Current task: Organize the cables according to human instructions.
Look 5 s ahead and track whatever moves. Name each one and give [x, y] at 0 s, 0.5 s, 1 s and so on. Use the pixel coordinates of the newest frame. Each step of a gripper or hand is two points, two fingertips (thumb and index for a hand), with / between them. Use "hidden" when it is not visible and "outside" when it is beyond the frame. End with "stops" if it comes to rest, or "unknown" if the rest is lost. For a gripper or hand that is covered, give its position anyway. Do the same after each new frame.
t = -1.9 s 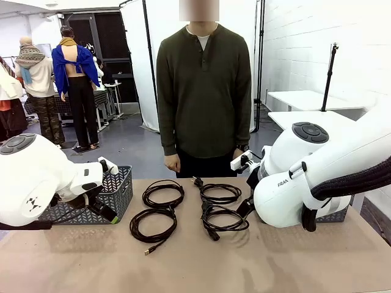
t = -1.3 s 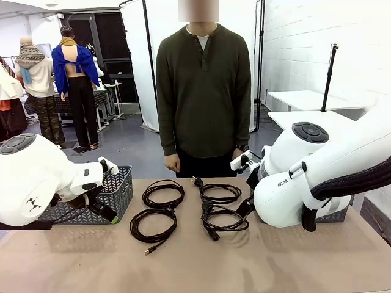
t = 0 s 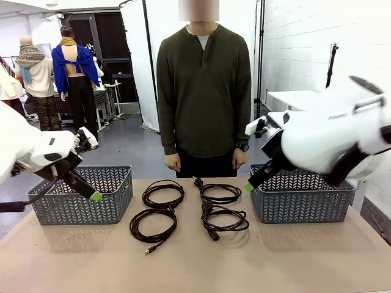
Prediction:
hand on the left: [179, 171]/[175, 170] [180, 171]/[176, 170] [180, 171]/[176, 170] [181, 171]/[177, 170] [182, 170]/[179, 169] [185, 169]/[181, 168] [188, 166]/[185, 165] [188, 167]/[185, 166] [184, 170]/[180, 169] [178, 171]/[175, 170] [174, 172]/[171, 171]
hand on the right: [233, 168]/[237, 168] [234, 168]/[238, 168] [234, 168]/[238, 168] [247, 164]/[253, 165] [263, 159]/[273, 161] [273, 157]/[286, 159] [274, 160]/[291, 162] [274, 162]/[292, 164] [275, 160]/[291, 162] [274, 159]/[290, 161] [273, 159]/[289, 162]
robot's left gripper: [99, 198]/[85, 184] [86, 192]/[81, 175] stops
robot's right gripper: [266, 175]/[249, 187] [283, 164]/[272, 177] [284, 164]/[273, 178] [285, 164]/[274, 178] [285, 164]/[274, 178] [285, 164]/[274, 178] [285, 164]/[274, 178] [285, 164]/[274, 178] [285, 164]/[274, 178] [286, 164]/[274, 178] [268, 157]/[254, 169]

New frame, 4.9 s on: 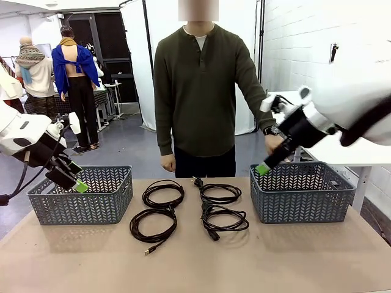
robot's right gripper: [275, 160]/[262, 172] [242, 155]/[224, 165] [228, 175]/[208, 185] [228, 181]/[209, 191] [228, 180]/[209, 191] [224, 183]/[202, 191] [224, 190]/[198, 194] [224, 201]/[198, 204] [224, 203]/[199, 206] stops

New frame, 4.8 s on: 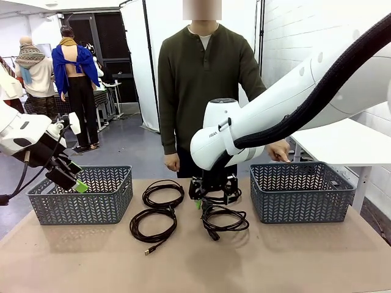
coiled black power cable: [224, 220] [224, 220] [224, 220] [224, 220] [224, 220] [224, 220] [226, 220] [228, 219] [227, 216] [225, 200] [225, 174]
hand on the right: [274, 159]/[290, 162] [274, 159]/[290, 162] [274, 159]/[290, 162] [274, 159]/[290, 162] [274, 159]/[290, 162] [274, 159]/[290, 162] [274, 159]/[290, 162] [274, 159]/[290, 162] [267, 156]/[280, 160] [238, 165]/[241, 167] [238, 166]/[242, 167]
robot's right gripper: [224, 204]/[198, 207] [220, 204]/[195, 207] [220, 211]/[195, 214] [220, 215]/[195, 217] [222, 218]/[198, 219] [224, 218]/[200, 221] [219, 221]/[201, 224] [212, 225]/[207, 226] [210, 222]/[206, 223] [207, 206]/[203, 207] [215, 184]/[212, 186]

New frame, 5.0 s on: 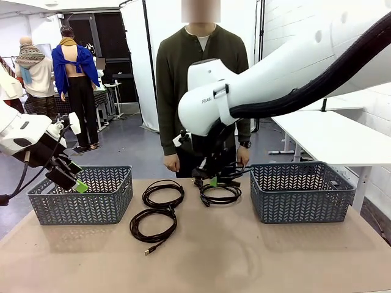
coiled black power cable: [225, 174] [233, 167] [233, 168] [243, 163] [268, 154] [283, 162] [292, 165] [294, 167] [299, 178] [305, 192] [305, 192]
robot's right gripper: [215, 184]/[212, 186] [231, 176]/[229, 179] [230, 177]/[229, 180] [240, 171]/[239, 173] [270, 162]/[269, 165] [287, 168]/[288, 170] [296, 172]/[296, 175] [297, 174]/[298, 176] [296, 173]/[298, 178] [296, 165]/[299, 177] [295, 155]/[298, 168]

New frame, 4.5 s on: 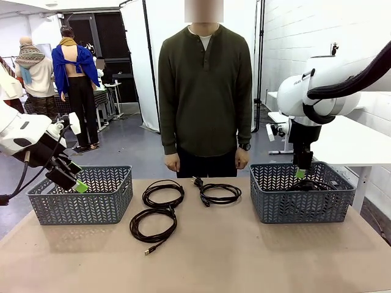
hand on the left: [178, 171]/[175, 170] [178, 171]/[174, 170] [178, 171]/[174, 170] [177, 172]/[173, 170] [177, 171]/[173, 170] [177, 171]/[174, 170] [178, 171]/[174, 170] [180, 171]/[176, 170] [184, 170]/[181, 169] [186, 167]/[183, 166] [181, 169]/[177, 168]
hand on the right: [236, 168]/[240, 168] [236, 168]/[240, 168] [235, 169]/[239, 168] [235, 169]/[238, 168] [235, 169]/[239, 168] [235, 169]/[239, 168] [236, 168]/[240, 168] [248, 166]/[254, 166] [275, 160]/[289, 159] [273, 161]/[290, 162] [273, 161]/[289, 162]
robot's right gripper: [296, 165]/[299, 177] [295, 155]/[298, 168] [294, 153]/[296, 166] [287, 152]/[286, 165] [274, 162]/[266, 175] [258, 171]/[248, 185] [254, 175]/[244, 189] stops

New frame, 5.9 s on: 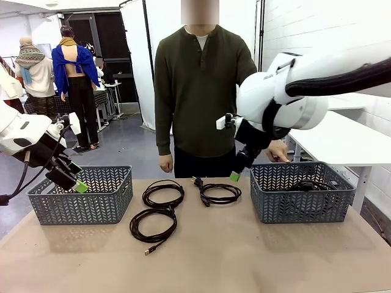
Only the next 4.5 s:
hand on the left: [171, 172]/[167, 172] [174, 172]/[170, 171] [177, 171]/[173, 171] stops
robot's right gripper: [247, 168]/[234, 180] [232, 166]/[216, 175] [226, 172]/[209, 180] [225, 172]/[207, 180] [223, 173]/[205, 180] [216, 179]/[197, 183] [219, 183]/[199, 187] [217, 184]/[197, 188] [217, 184]/[197, 188] [216, 188]/[196, 191]

